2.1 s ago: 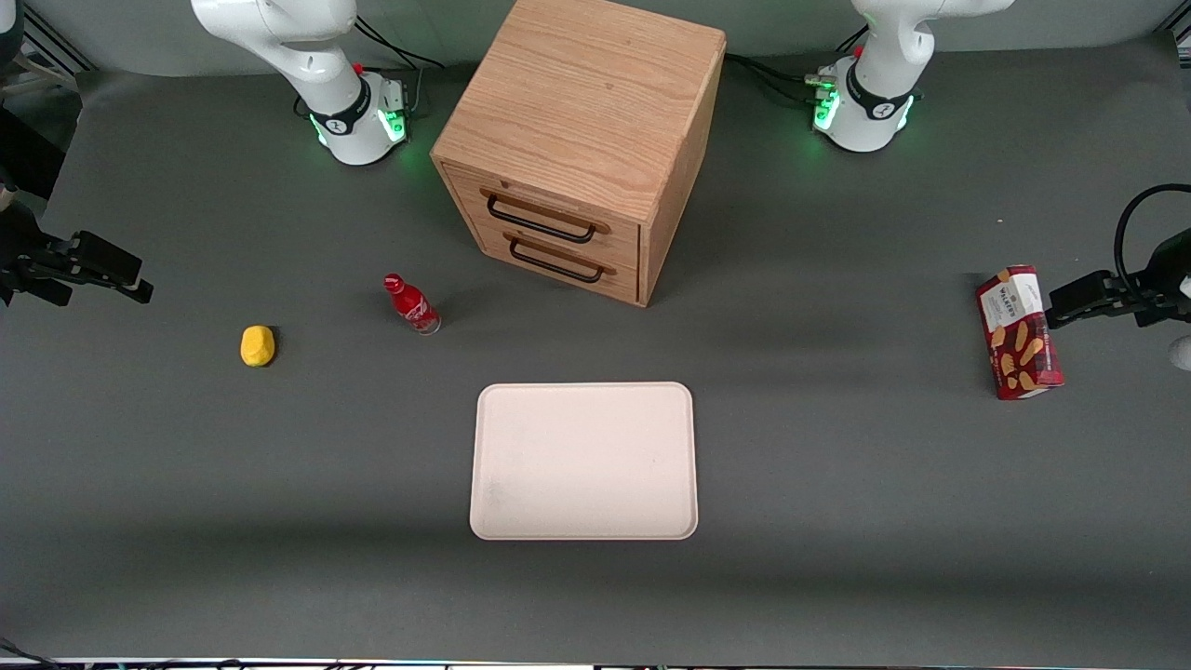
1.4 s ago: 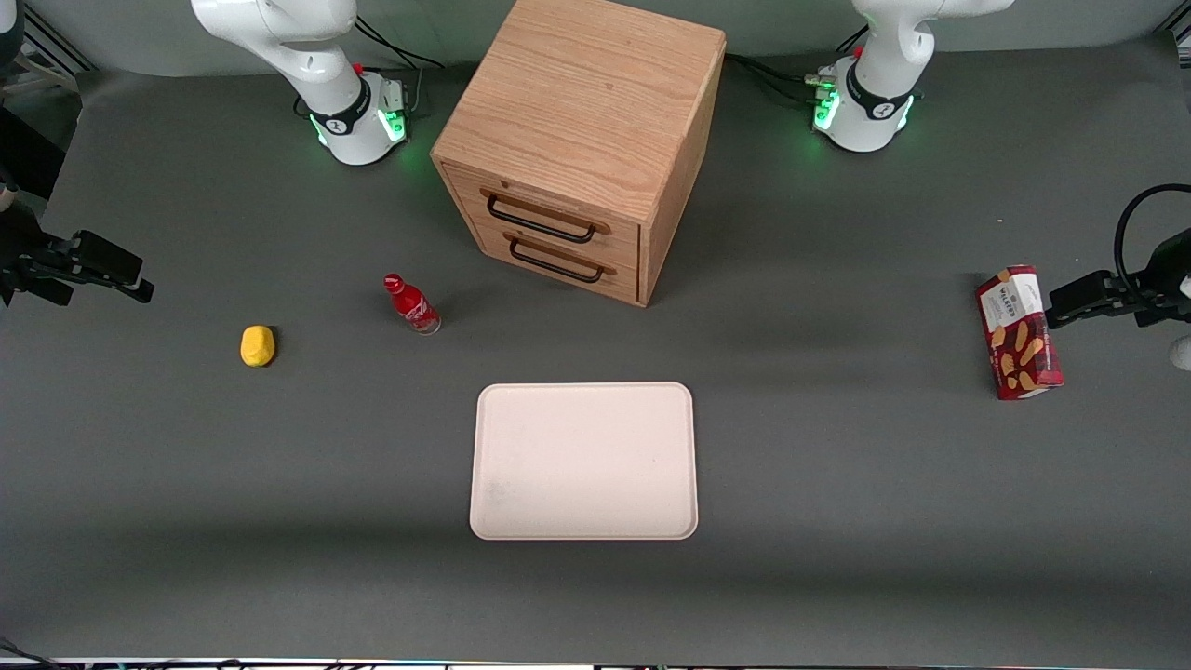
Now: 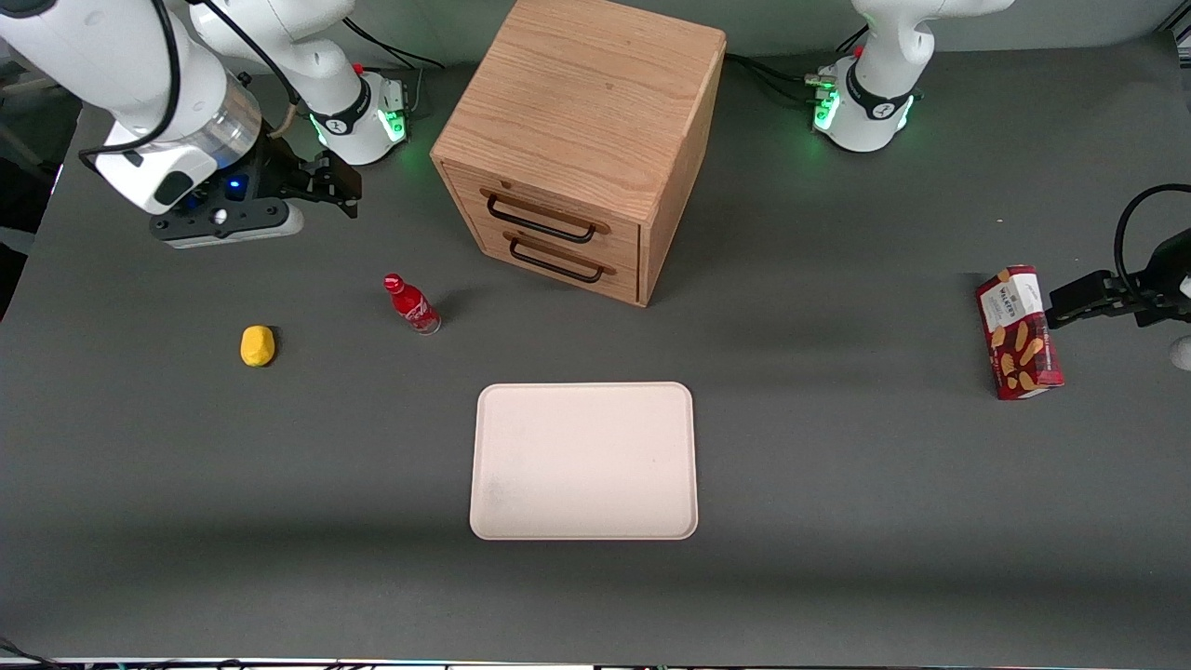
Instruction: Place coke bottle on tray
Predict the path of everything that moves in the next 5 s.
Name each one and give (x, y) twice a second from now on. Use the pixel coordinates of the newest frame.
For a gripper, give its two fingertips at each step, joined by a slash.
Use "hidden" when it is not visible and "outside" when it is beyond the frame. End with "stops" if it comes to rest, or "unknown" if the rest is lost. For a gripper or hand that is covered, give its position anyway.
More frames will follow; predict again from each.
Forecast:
red coke bottle: (413, 305) (413, 305) (413, 305) (413, 305) (413, 305) (413, 305) (414, 305) (407, 300) (371, 272) (343, 263) (370, 330)
gripper: (280, 222)/(352, 212) (279, 209)/(348, 200) (326, 260)/(388, 252) (354, 281)/(409, 277) (367, 289)/(418, 286) (372, 293)/(421, 291) (390, 295)/(406, 294) (386, 291)/(403, 291) (340, 257)/(360, 256) (298, 237)/(321, 237) (329, 317)/(353, 317)

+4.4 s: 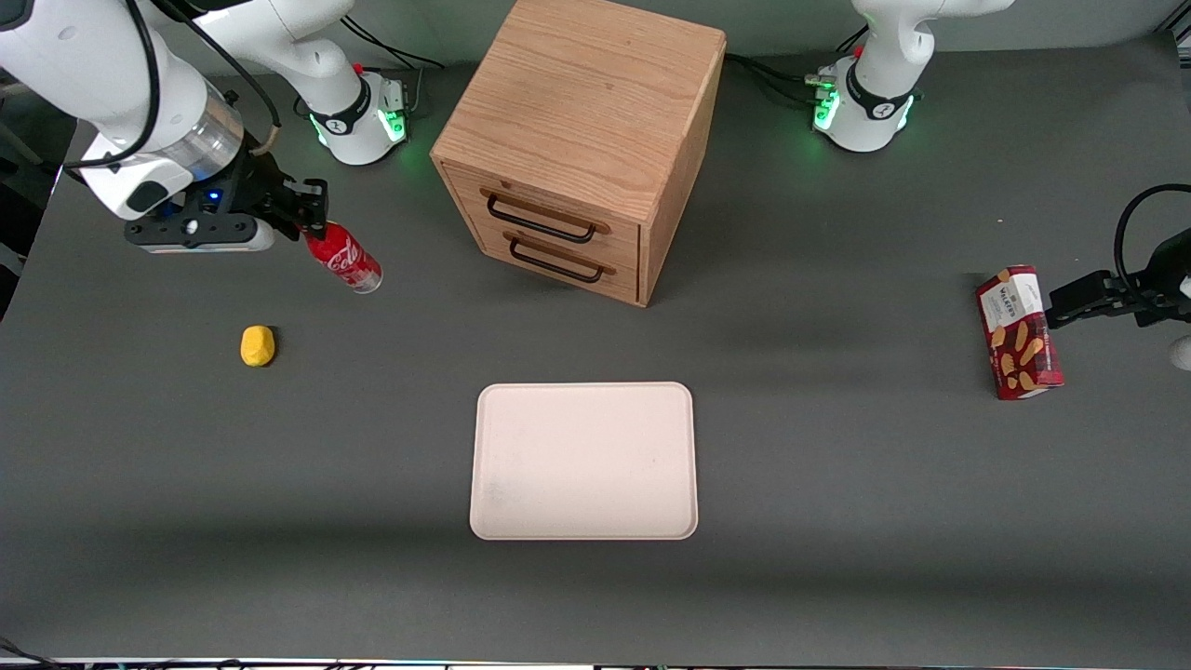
red coke bottle: (342, 255) (362, 319) (419, 387) (460, 427) (483, 452) (487, 459) (490, 466) stops
gripper: (300, 234)/(323, 234) (318, 304)/(341, 304) (390, 382)/(412, 383) (441, 424)/(462, 427) (450, 455)/(469, 458) (465, 462)/(484, 465) (463, 465)/(492, 470) (393, 400)/(458, 410) (297, 289)/(372, 302) (166, 247)/(245, 246) (91, 294)/(168, 283)

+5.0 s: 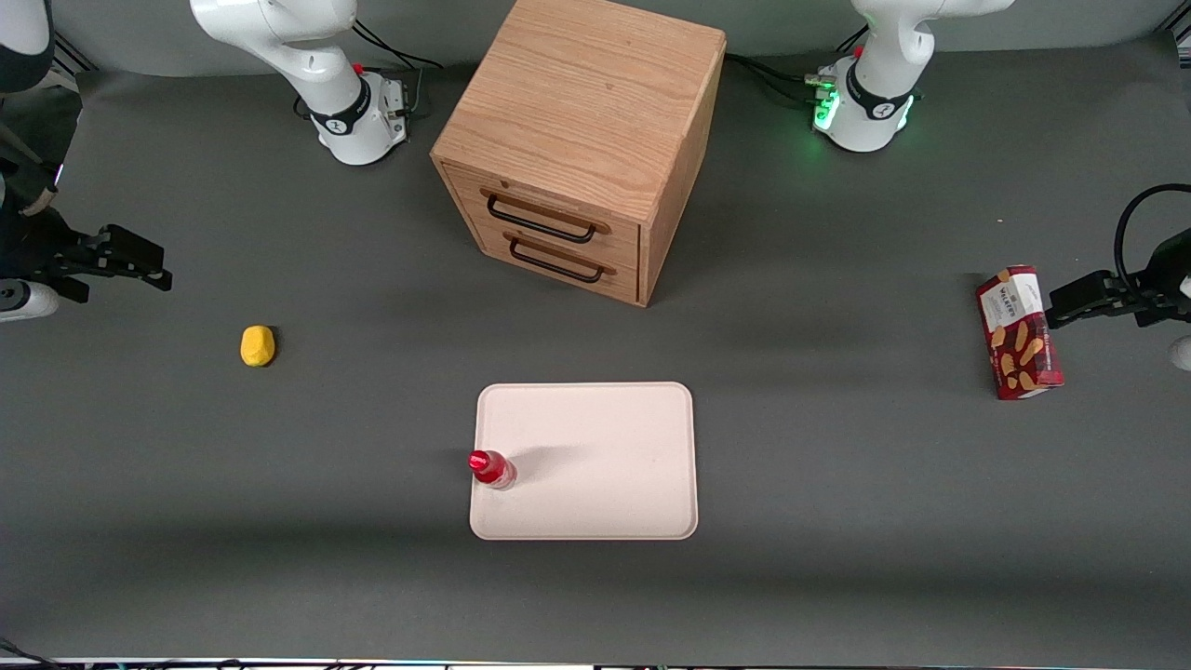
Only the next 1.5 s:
gripper: (91, 296)/(167, 285) (65, 327)/(144, 318) (62, 322)/(142, 313) (57, 311)/(137, 302)

